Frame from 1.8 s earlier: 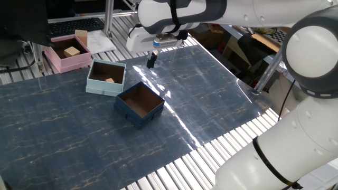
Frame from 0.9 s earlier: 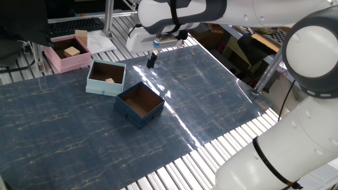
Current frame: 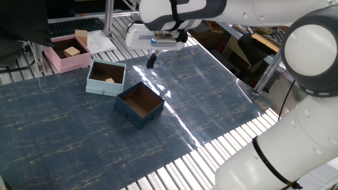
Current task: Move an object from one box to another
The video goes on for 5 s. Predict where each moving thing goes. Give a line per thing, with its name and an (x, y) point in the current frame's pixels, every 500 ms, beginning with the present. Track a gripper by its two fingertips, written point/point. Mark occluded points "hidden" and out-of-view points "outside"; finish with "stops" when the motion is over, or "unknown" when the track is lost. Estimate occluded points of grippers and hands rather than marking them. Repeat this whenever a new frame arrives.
robot gripper: (148, 67)/(151, 68) (145, 64)/(148, 65) (143, 61)/(145, 62) (140, 59)/(143, 60) (139, 60)/(142, 60) (139, 60)/(142, 60) (139, 60)/(142, 61) (138, 61)/(140, 61) (136, 62)/(139, 62) (128, 66)/(131, 66) (121, 69)/(124, 70)

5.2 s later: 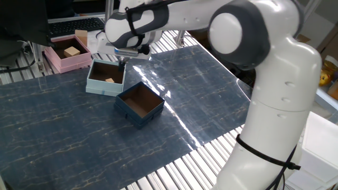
robot gripper: (119, 70)/(122, 71) (115, 71)/(118, 71) (113, 72)/(116, 73) (111, 74)/(114, 75) (111, 75)/(113, 76) (110, 77)/(112, 78) (110, 78)/(112, 78) (105, 78)/(117, 77) (100, 79)/(121, 76) stops

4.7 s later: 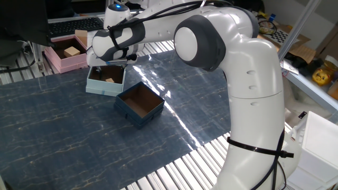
small wooden cube: (110, 83) (110, 83) (109, 83) (109, 83) (109, 83) (109, 83) (109, 83) (106, 81) (103, 74) (105, 69) (113, 72)
light blue box: (106, 78) (105, 78) (103, 78) (102, 78) (100, 78) stops
robot gripper: (99, 79)/(121, 76) (100, 79)/(120, 77) (101, 80)/(118, 78) (102, 81)/(117, 79) (103, 82)/(115, 80) (104, 83)/(114, 81) (104, 83)/(113, 82) (101, 79)/(111, 78) (98, 71)/(107, 70) (100, 66)/(109, 66) (108, 69)/(117, 69)

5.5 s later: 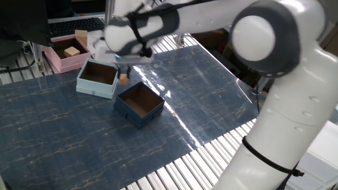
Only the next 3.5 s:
small wooden cube: (124, 79) (128, 84) (133, 89) (134, 91) (133, 94) (132, 95) (129, 100) (126, 103)
robot gripper: (119, 77)/(128, 77) (124, 82)/(133, 81) (129, 87)/(138, 85) (130, 90)/(139, 88) (129, 93)/(138, 90) (128, 94)/(138, 91) (125, 94)/(141, 90) (121, 96)/(144, 89)

